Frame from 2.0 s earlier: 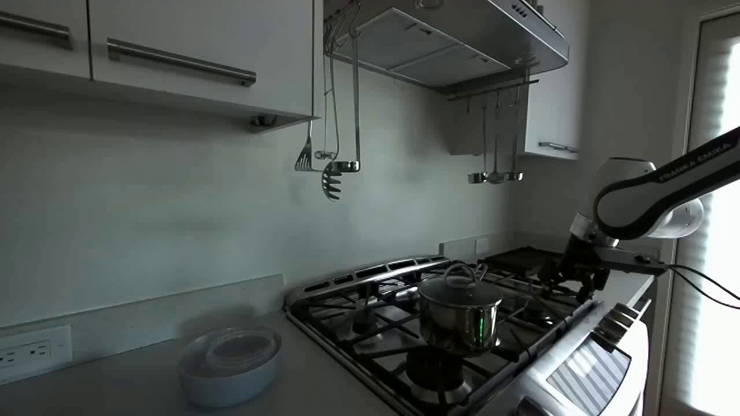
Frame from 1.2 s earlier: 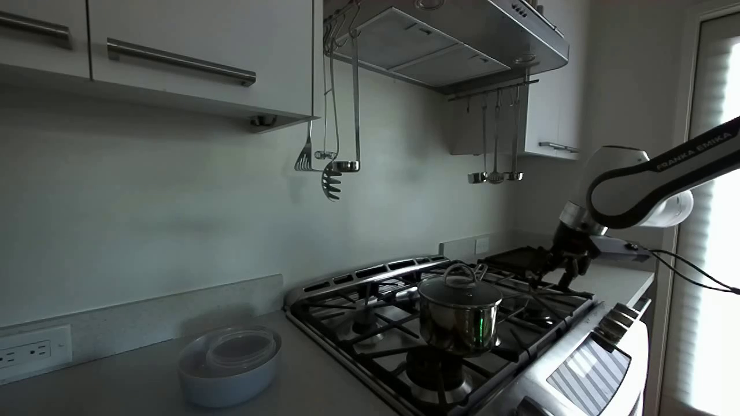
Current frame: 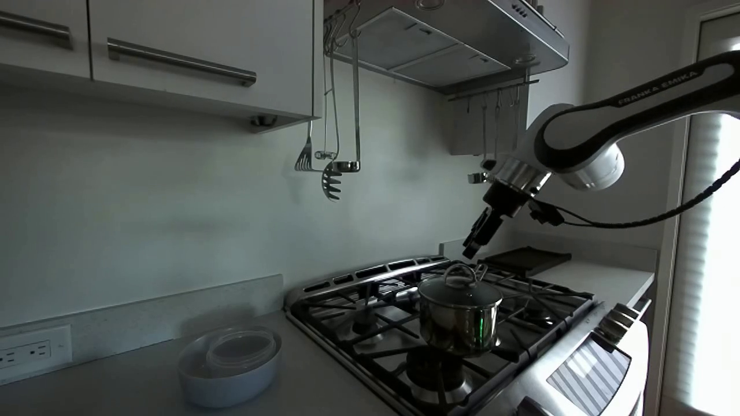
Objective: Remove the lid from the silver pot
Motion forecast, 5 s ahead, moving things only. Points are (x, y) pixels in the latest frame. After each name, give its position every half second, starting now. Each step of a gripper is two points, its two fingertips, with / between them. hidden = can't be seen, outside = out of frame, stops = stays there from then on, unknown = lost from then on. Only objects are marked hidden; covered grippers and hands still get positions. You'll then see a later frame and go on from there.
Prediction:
glass lid with metal handle: (460, 288) (460, 288) (460, 288) (458, 287) (458, 285) (459, 272) (468, 259) (479, 246) (513, 247) (546, 248) (555, 265)
gripper: (465, 246)/(466, 256) (458, 262)/(468, 272) (452, 269)/(461, 278) (452, 273)/(455, 276) (453, 274)/(455, 275) (454, 256)/(455, 258) (460, 238)/(462, 239) (473, 233)/(474, 234) (505, 226)/(505, 228) (541, 237)/(540, 239) (551, 254)/(549, 255)

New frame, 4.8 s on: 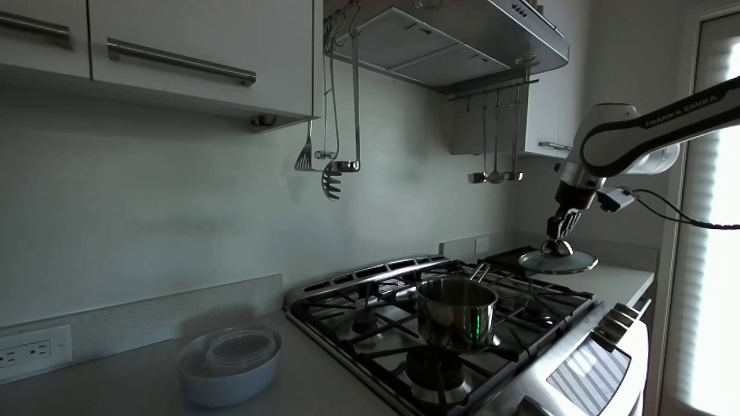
glass lid with metal handle: (557, 259) (552, 274) (547, 289) (542, 296) (537, 303) stops
gripper: (552, 248)/(550, 249) (549, 262)/(546, 263) (543, 278)/(540, 278) (536, 288)/(533, 289) (534, 292)/(531, 293) (533, 293)/(530, 294) (535, 289)/(526, 292) (537, 272)/(522, 277) (532, 247)/(518, 252) (515, 235)/(504, 240) (507, 250)/(495, 253)

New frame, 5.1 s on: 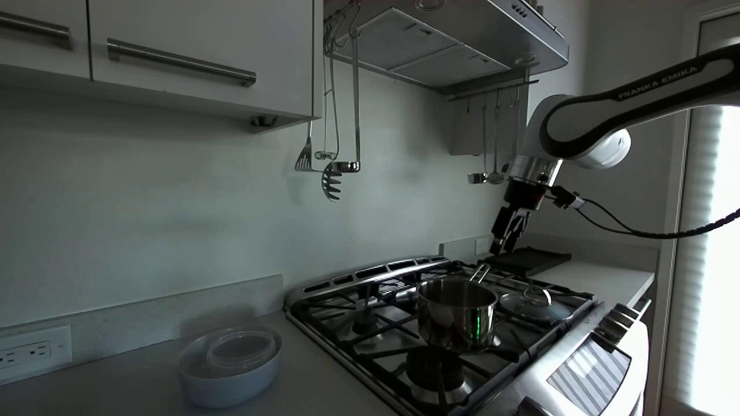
silver pot: (457, 312) (457, 312) (457, 312) (457, 312) (457, 313) (461, 317) (459, 315) (450, 310) (437, 304) (425, 298) (413, 296)
gripper: (506, 250)/(494, 253) (502, 255)/(487, 259) (501, 272)/(482, 278) (502, 288)/(478, 293) (496, 300)/(483, 302) (490, 303)/(488, 303) (490, 303)/(488, 303) (480, 297)/(478, 298) (467, 292)/(465, 292) (454, 288)/(452, 288) (438, 286)/(436, 286)

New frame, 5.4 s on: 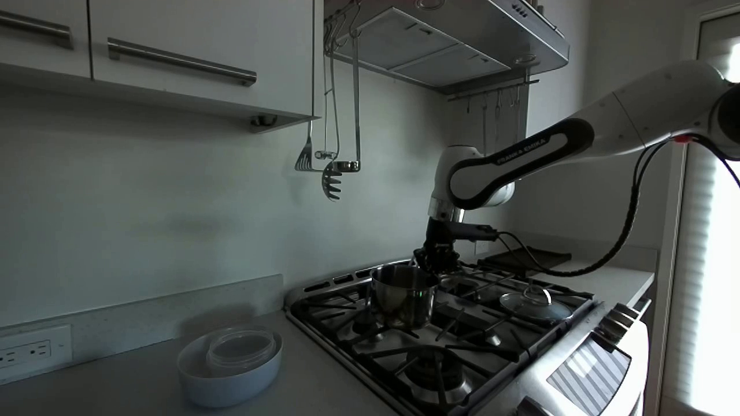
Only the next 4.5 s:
silver pot: (404, 295) (403, 294) (395, 291) (389, 291) stops
gripper: (431, 284)/(429, 284) (430, 284)/(428, 284) (421, 280)/(419, 281) (413, 279)/(412, 279) (407, 278)/(405, 278) (410, 277)/(394, 279) (413, 244)/(390, 244) (415, 218)/(395, 216) (425, 213)/(407, 210) (444, 211)/(428, 207)

